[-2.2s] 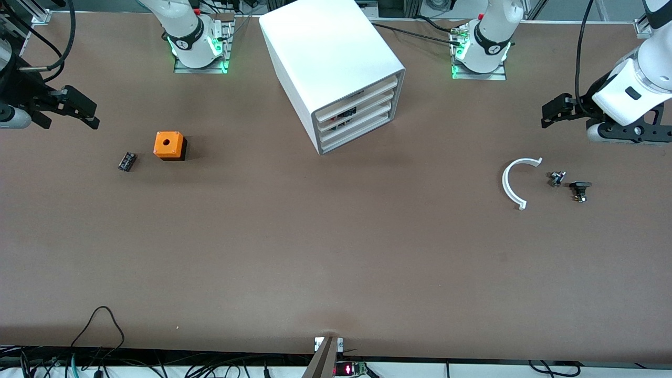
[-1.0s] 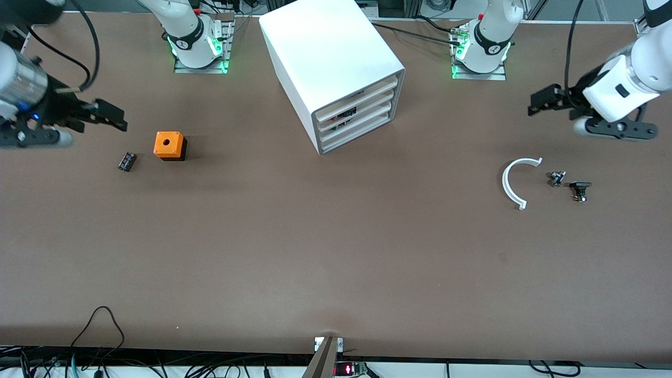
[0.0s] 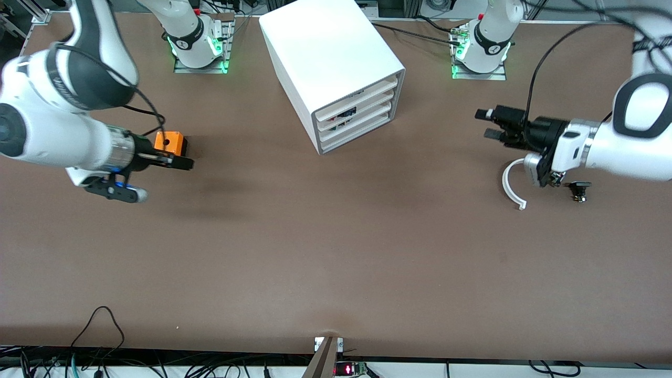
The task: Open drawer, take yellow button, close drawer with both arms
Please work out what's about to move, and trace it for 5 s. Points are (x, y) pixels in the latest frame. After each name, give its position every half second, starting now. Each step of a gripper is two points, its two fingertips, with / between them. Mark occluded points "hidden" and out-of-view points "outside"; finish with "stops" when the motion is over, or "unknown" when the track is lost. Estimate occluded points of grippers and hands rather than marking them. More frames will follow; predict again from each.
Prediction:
white top drawer: (339, 65) (339, 65) (339, 65) (339, 65) (339, 65) (339, 65) (341, 69) (353, 91) (374, 123) stops
yellow button with black body: hidden hidden hidden hidden hidden hidden hidden (365, 110) (387, 142) stops
robot's left gripper: (476, 114)/(484, 131) (450, 116)/(452, 132) (410, 105)/(411, 117) (383, 97)/(385, 106) (378, 93)/(380, 102) (373, 88)/(375, 96) (370, 89)/(370, 91) (388, 112)/(388, 115) (407, 141)/(407, 143) (411, 143)/(412, 151) (431, 151)/(433, 160)
robot's right gripper: (159, 157)/(190, 164) (188, 160)/(219, 172) (217, 161)/(245, 179) (241, 165)/(267, 187) (260, 168)/(283, 192) (273, 172)/(293, 199) (284, 174)/(302, 201) (293, 175)/(310, 203) (312, 167)/(329, 195) (344, 144)/(363, 171) (372, 134)/(392, 159)

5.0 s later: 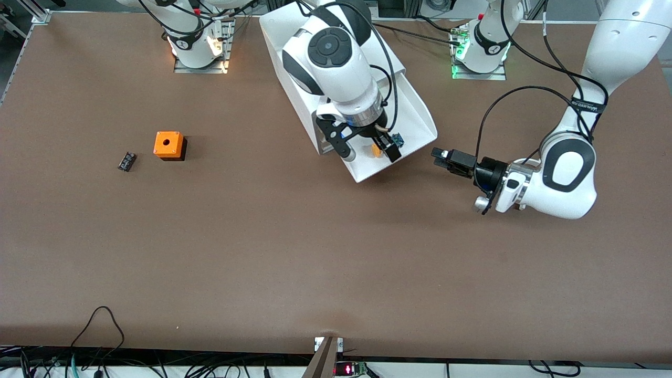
white top drawer: (376, 126) (376, 126) (376, 126) (376, 126) (376, 126) (376, 126) (376, 126) (372, 119) (366, 109) (360, 100) (355, 92)
yellow button with black body: (388, 145) (388, 145) (387, 146) (377, 153) (326, 177) (263, 200) (200, 224) (164, 230) (156, 225) (159, 223) (164, 224)
robot's left gripper: (432, 152)/(434, 160) (439, 156)/(454, 156) (442, 158)/(468, 160) (470, 170)/(503, 175) (461, 187)/(493, 186) (415, 198)/(442, 186) (390, 182)/(414, 166) (385, 168)/(409, 152) (379, 153)/(405, 139) (375, 147)/(400, 134) (366, 141)/(391, 128)
robot's right gripper: (374, 134)/(393, 158) (381, 132)/(400, 155) (389, 138)/(398, 149) (384, 144)/(392, 155) (329, 167)/(341, 176) (249, 201)/(263, 206) (187, 214)/(202, 216) (151, 225)/(165, 225) (150, 217)/(162, 217) (147, 218)/(166, 217) (125, 228)/(155, 227)

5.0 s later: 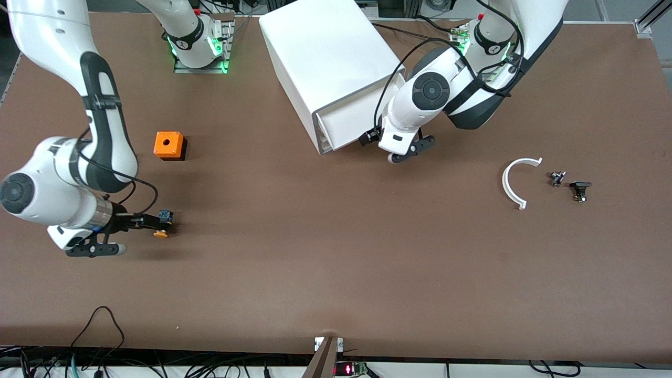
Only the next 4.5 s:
white top drawer: (355, 92) (348, 81) (342, 71) (340, 67) stops
robot's left gripper: (366, 141)/(392, 128) (358, 131)/(383, 118) (352, 122)/(377, 110) (349, 118)/(374, 106) (347, 116)/(373, 105) (373, 149)/(401, 141) (416, 148)/(453, 147) (482, 155)/(522, 163) (545, 153)/(589, 161) (546, 152)/(589, 159)
robot's right gripper: (126, 227)/(156, 227) (100, 216)/(135, 213) (76, 186)/(115, 183) (39, 144)/(82, 143) (28, 116)/(73, 117) (40, 129)/(83, 131) (38, 127)/(82, 128) (35, 126)/(80, 127) stops

